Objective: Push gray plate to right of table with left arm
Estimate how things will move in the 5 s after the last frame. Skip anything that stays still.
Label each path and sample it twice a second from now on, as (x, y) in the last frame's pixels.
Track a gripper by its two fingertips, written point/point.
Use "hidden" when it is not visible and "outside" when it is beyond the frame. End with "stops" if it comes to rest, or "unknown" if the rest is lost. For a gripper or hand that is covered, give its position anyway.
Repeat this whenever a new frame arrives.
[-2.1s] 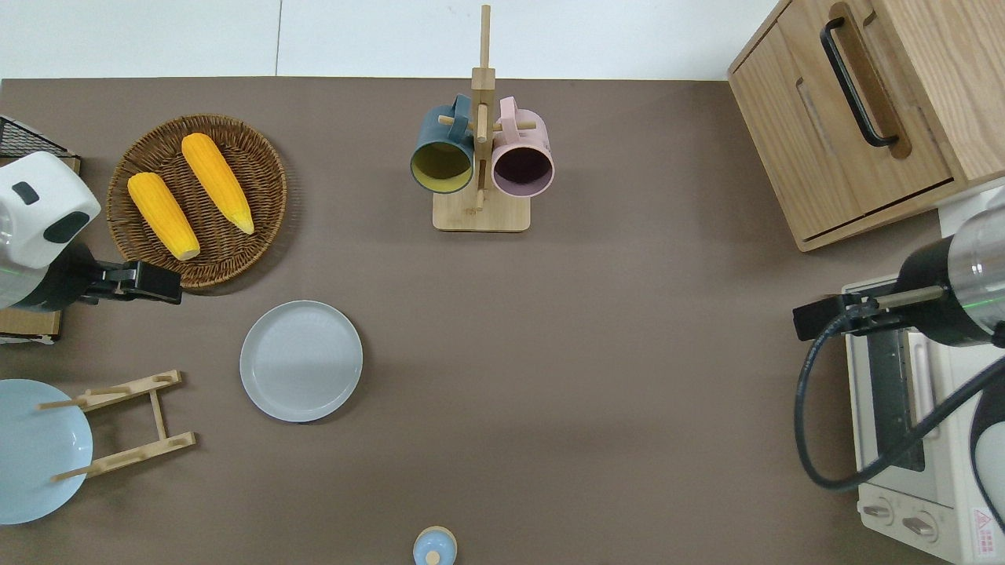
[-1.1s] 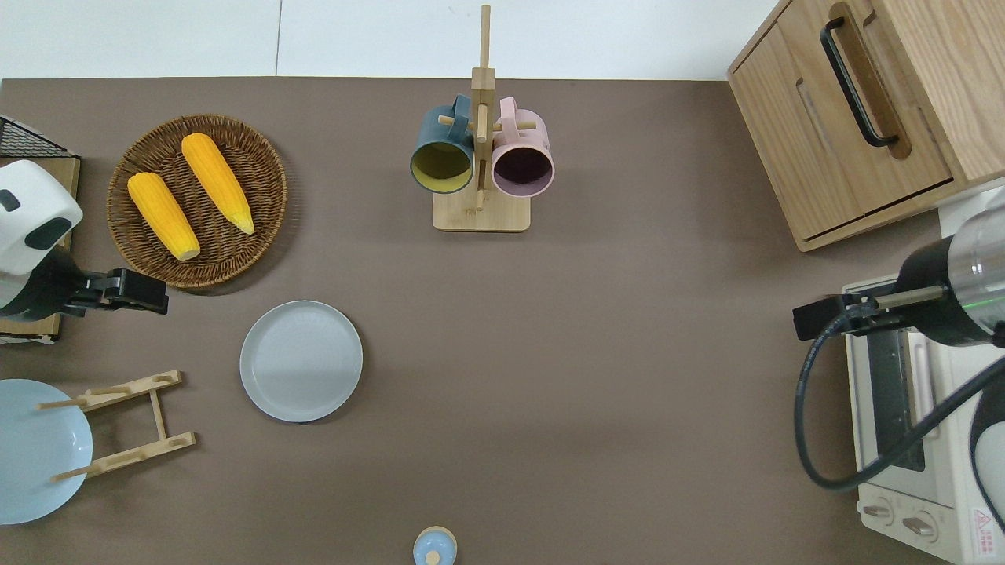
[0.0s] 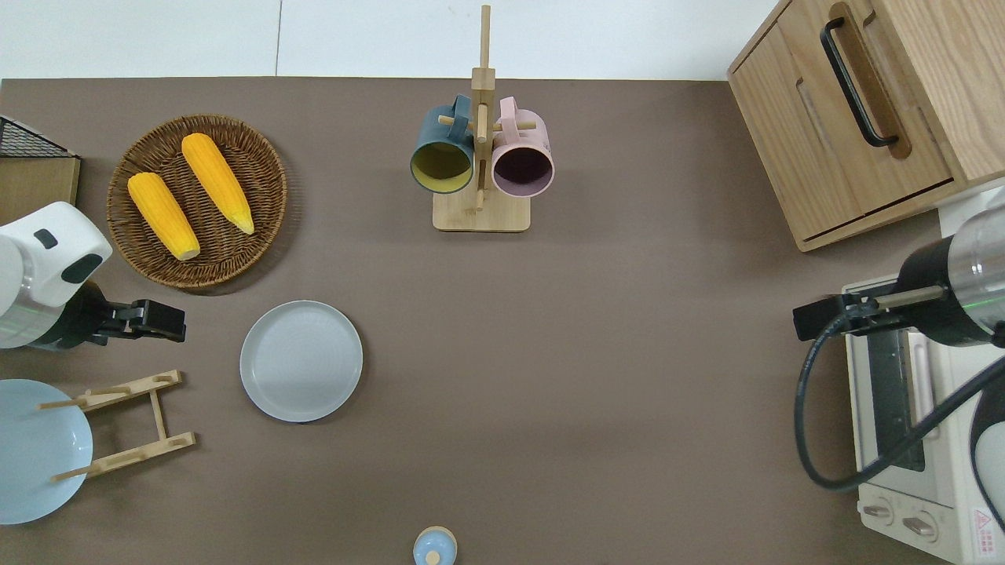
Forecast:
gray plate: (301, 361) (301, 361) (301, 361) (301, 361) (301, 361) (301, 361) (301, 361) (301, 363) (304, 366) (336, 364) (408, 369)
robot's left gripper: (180, 334)/(107, 338) (199, 354)/(132, 359) (219, 365)/(155, 370) (234, 371)/(174, 376) (246, 377)/(189, 383) (262, 374)/(206, 381) (261, 374)/(213, 380) (247, 376)/(235, 378) (248, 375)/(246, 375) (282, 376)/(281, 376) (355, 389)/(353, 390)

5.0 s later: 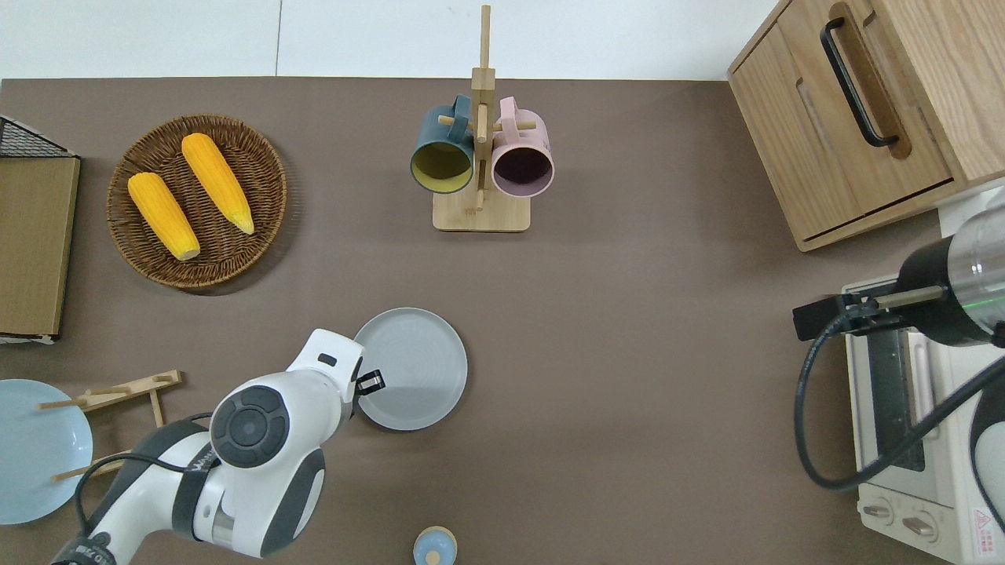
gray plate: (408, 369) (466, 378) (523, 388) (577, 397) (581, 397) stops
robot's left gripper: (355, 389)/(353, 390) (430, 408)/(428, 409) (492, 424)/(491, 425) (533, 427)/(532, 429) (545, 427)/(537, 432) (554, 410)/(509, 441) (517, 392)/(461, 419) (441, 357)/(369, 384) (319, 338)/(232, 350) (173, 328)/(83, 329) (117, 319)/(28, 319)

